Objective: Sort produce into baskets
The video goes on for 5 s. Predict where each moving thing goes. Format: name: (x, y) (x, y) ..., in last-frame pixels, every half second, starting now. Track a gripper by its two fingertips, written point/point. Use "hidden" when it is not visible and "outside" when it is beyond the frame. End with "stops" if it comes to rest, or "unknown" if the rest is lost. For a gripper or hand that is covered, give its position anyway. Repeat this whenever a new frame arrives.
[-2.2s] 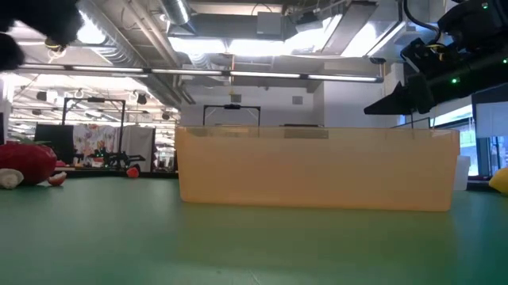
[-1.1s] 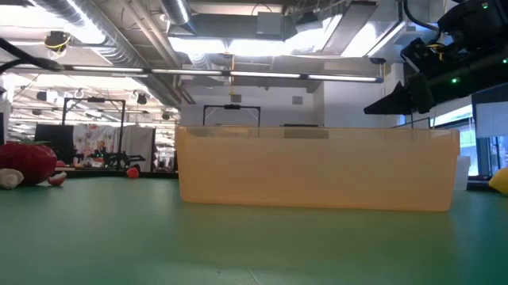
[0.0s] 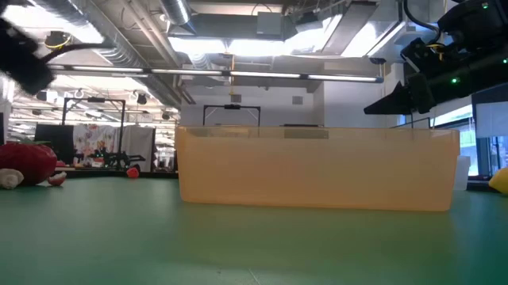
small yellow fruit: hidden (72, 132) (183, 130) (224, 123) hidden hidden hidden hidden hidden hidden hidden
robot's left gripper: outside (84, 130)/(76, 124) (191, 131)/(194, 129) (222, 121)/(229, 122) (226, 133)/(236, 136) (230, 110)/(241, 110) (225, 98)/(233, 88) (156, 81)/(160, 33) (172, 23)/outside outside outside
robot's right gripper: (364, 111)/(365, 111) (365, 111)/(365, 111) (365, 112)/(365, 112) (365, 112)/(365, 112) (365, 111)/(365, 111) (364, 109)/(365, 109) (360, 99)/(360, 99) (361, 96)/(361, 97) (361, 96)/(361, 96) (362, 93)/(360, 100) (363, 92)/(360, 102)

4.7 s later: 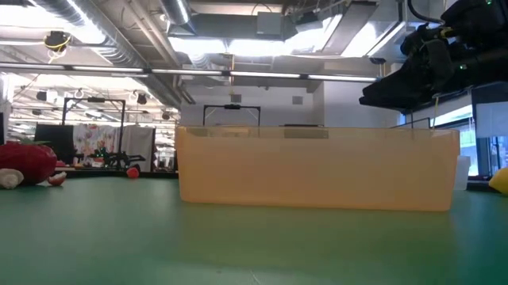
yellow lemon: hidden hidden hidden hidden hidden hidden (20, 42) (115, 64) (180, 80) (218, 95) hidden
robot's left gripper: outside outside outside outside outside outside outside (124, 67)/(131, 57) (187, 83)/(195, 79) (213, 91)/(224, 92) (203, 137)/(212, 142)
robot's right gripper: (363, 92)/(360, 102) (364, 97)/(361, 107) (364, 98)/(361, 107) (365, 99)/(362, 108) (365, 99)/(362, 108) (365, 100)/(362, 109) (366, 103)/(363, 112) (364, 103)/(363, 112) (362, 99)/(362, 108) (360, 103)/(365, 110) (361, 105)/(365, 111)

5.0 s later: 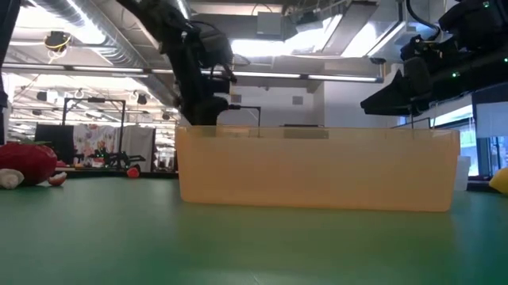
robot's left gripper: (203, 137)/(212, 142) (200, 144)/(212, 150) (221, 106)/(236, 106) (246, 100)/(258, 97) (257, 104)/(270, 88) (255, 97)/(264, 71) (255, 97)/(264, 73) (255, 96)/(263, 73) (255, 96)/(263, 73) (255, 96)/(263, 73) (254, 95)/(262, 69)
robot's right gripper: (361, 105)/(365, 111) (364, 112)/(367, 118) (363, 107)/(364, 113) (376, 98)/(380, 105) (410, 100)/(415, 106) (471, 145)/(472, 139) (506, 164)/(499, 155) outside outside (503, 166)/(495, 162) (366, 130)/(367, 128)

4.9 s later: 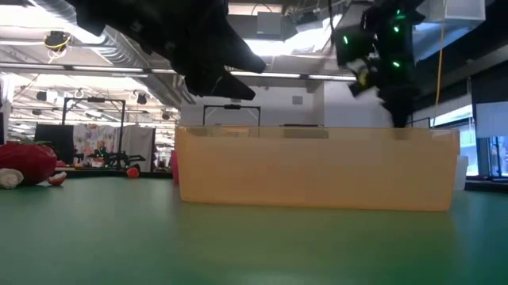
robot's left gripper: (254, 96)/(262, 71) (253, 99)/(263, 75) (253, 106)/(263, 94) (251, 113)/(258, 116) stops
robot's right gripper: (395, 137)/(395, 135) (303, 111)/(307, 111) (267, 122)/(273, 121) (251, 125)/(258, 125) (255, 126)/(269, 124) (298, 76)/(304, 79) (408, 31)/(398, 54) (465, 49)/(446, 67) (468, 51)/(448, 68) (498, 94)/(476, 102) outside

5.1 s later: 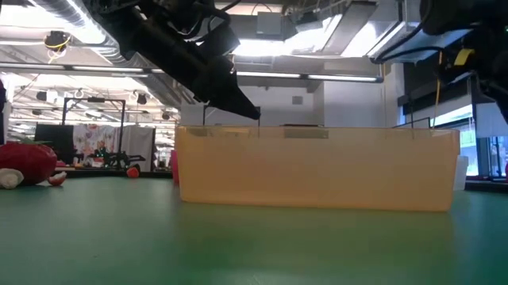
red apple: (506, 170) (506, 170) (506, 170) (506, 170) (506, 170) hidden (481, 158) (444, 142) (381, 120) hidden hidden
robot's left gripper: (250, 115)/(258, 118) (246, 120)/(253, 124) (247, 117)/(262, 108) (257, 71)/(271, 40) (259, 65)/(273, 32) (259, 65)/(273, 32) (259, 66)/(273, 32) (259, 66)/(273, 31) (258, 71)/(273, 40) (243, 100)/(259, 84) (234, 111)/(249, 104)
robot's right gripper: outside outside outside outside outside outside outside/(497, 152) (443, 138)/(432, 131) (383, 115)/(384, 112) (348, 136)/(355, 136) (341, 159)/(350, 158)

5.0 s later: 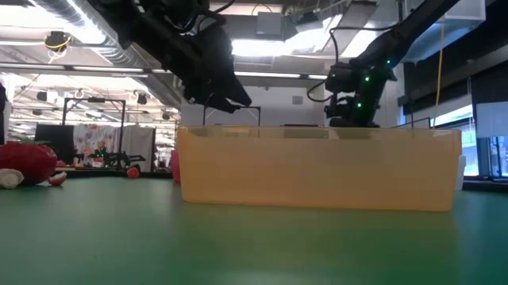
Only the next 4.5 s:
red tomato: (24, 163) (24, 163) (24, 163) (24, 163) (24, 163) (23, 163) (22, 163) (24, 161) (50, 147) (113, 133)
robot's left gripper: (234, 111)/(249, 104) (234, 111)/(249, 105) (185, 114)/(195, 102) (94, 116)/(109, 117) (36, 126)/(67, 135) (24, 142)/(57, 154) (19, 147)/(44, 160) (18, 151)/(35, 163) (46, 134)/(57, 142) (134, 121)/(145, 118)
robot's right gripper: (341, 159)/(350, 158) (339, 157)/(352, 154) (323, 106)/(331, 110) (336, 92)/(330, 103) (363, 94)/(346, 109) (359, 94)/(343, 109) (360, 94)/(344, 109) (362, 97)/(345, 111) (361, 95)/(344, 110) (370, 103)/(353, 109)

